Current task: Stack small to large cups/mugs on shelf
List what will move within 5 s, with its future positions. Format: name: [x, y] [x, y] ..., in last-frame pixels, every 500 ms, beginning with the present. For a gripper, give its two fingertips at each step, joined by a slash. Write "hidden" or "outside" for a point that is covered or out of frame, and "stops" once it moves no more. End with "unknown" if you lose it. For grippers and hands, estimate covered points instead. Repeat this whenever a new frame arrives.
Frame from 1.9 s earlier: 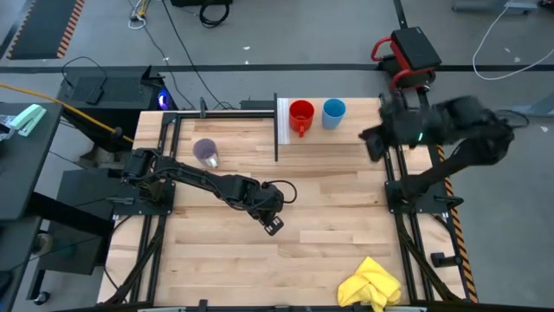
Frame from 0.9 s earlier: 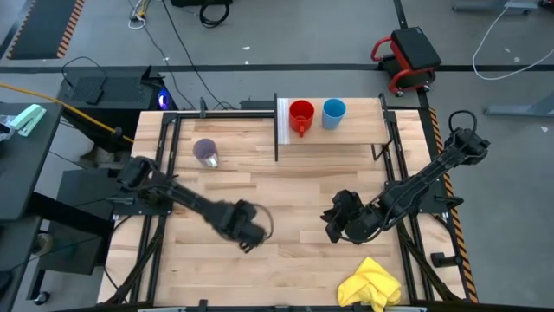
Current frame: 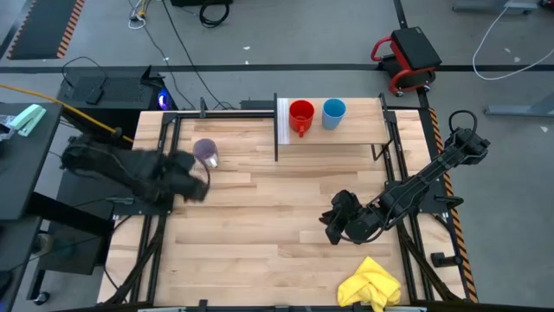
robot's left gripper: [191, 184]/[192, 184] [196, 157]/[198, 158] [193, 142]/[196, 143] [199, 142]/[204, 144] [201, 143]/[206, 144] [196, 131]/[200, 133] [191, 142]/[196, 144] [198, 141]/[202, 143] [199, 140]/[203, 142] [198, 142]/[202, 144] [198, 150]/[200, 150]
robot's right gripper: [320, 219]/[323, 215] [317, 216]/[320, 213] [315, 214]/[318, 210] stops

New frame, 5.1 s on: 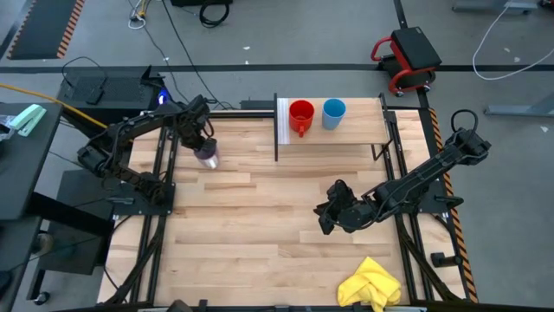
purple and white mug: [207, 154] [218, 163] [237, 185] [249, 199] [252, 204] [257, 206] stops
robot's left gripper: [199, 150]/[200, 150] [210, 158]/[211, 159] [232, 179]/[232, 180] [242, 191]/[242, 192] [245, 197]/[246, 197] [252, 197]/[253, 198] [251, 196]/[255, 199] [251, 196]/[255, 199] [252, 194]/[256, 198] [232, 185]/[236, 189] [226, 198]/[227, 199]
robot's right gripper: [314, 211]/[317, 207] [314, 211]/[317, 207] [320, 214]/[324, 211] [310, 209]/[312, 206] [277, 219]/[278, 215] [274, 221]/[276, 216] [275, 221]/[277, 216] [275, 221]/[277, 217] [277, 222]/[279, 218] [277, 223]/[279, 219] [281, 229]/[283, 225]

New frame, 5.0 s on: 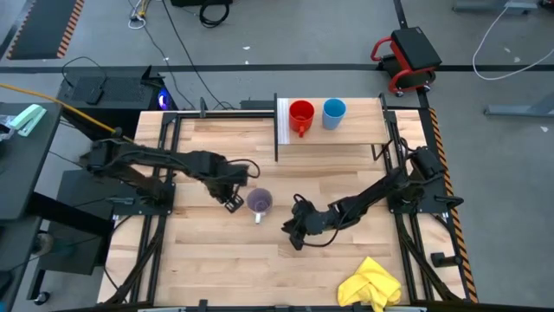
purple and white mug: [260, 204] [260, 204] [261, 204] [276, 206] [292, 208] [308, 210] stops
robot's left gripper: [226, 198]/[227, 199] [237, 201]/[238, 202] [247, 201]/[248, 201] [256, 203]/[256, 204] [272, 205]/[273, 206] [290, 213]/[290, 214] [290, 218]/[291, 218] stops
robot's right gripper: [281, 229]/[283, 225] [283, 229]/[285, 225] [280, 214]/[283, 212] [286, 212]/[289, 209] [307, 211]/[311, 208] [327, 224]/[331, 221] [330, 222]/[333, 220] [326, 225]/[329, 221] [316, 221]/[319, 218] [317, 222]/[320, 219] [328, 225]/[331, 222]

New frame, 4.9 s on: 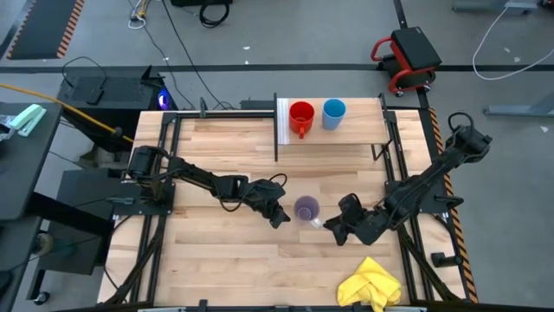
robot's right gripper: [323, 226]/[326, 223] [343, 228]/[346, 226] [328, 218]/[330, 217] [316, 224]/[318, 222] [306, 228]/[309, 226] [313, 232]/[315, 229] [310, 237]/[311, 235] [305, 233]/[307, 231] [301, 229]/[303, 226] stops

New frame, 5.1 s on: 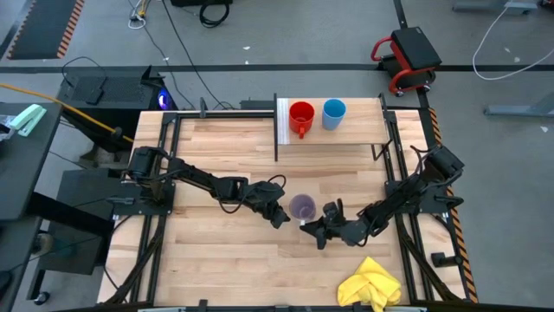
purple and white mug: [302, 209] [317, 186] [350, 152] [365, 130] [366, 121] [364, 120] [365, 119] [368, 117] stops
robot's right gripper: [300, 227]/[301, 226] [311, 207]/[312, 207] [343, 170]/[343, 169] [356, 146]/[356, 146] [357, 137]/[357, 137] [354, 132]/[355, 131] [356, 130]/[356, 130] [357, 129]/[358, 129] [358, 128]/[360, 129] [360, 125]/[361, 126] [359, 130]/[361, 131]

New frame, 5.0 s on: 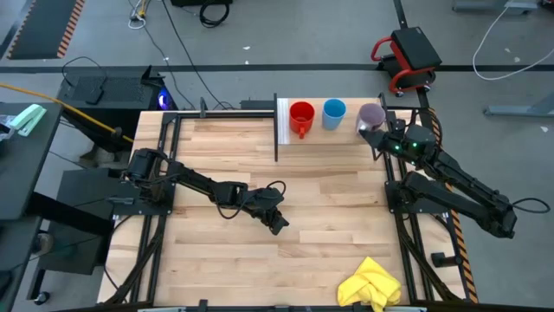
robot's right gripper: [359, 130]/[361, 131] [359, 131]/[361, 132] [368, 130]/[372, 132] [388, 123]/[391, 124] [383, 124]/[383, 124] [382, 123]/[383, 123] [377, 119]/[377, 119] [375, 120]/[375, 120] [374, 120]/[374, 120] [367, 124]/[367, 124] [376, 116]/[376, 116]

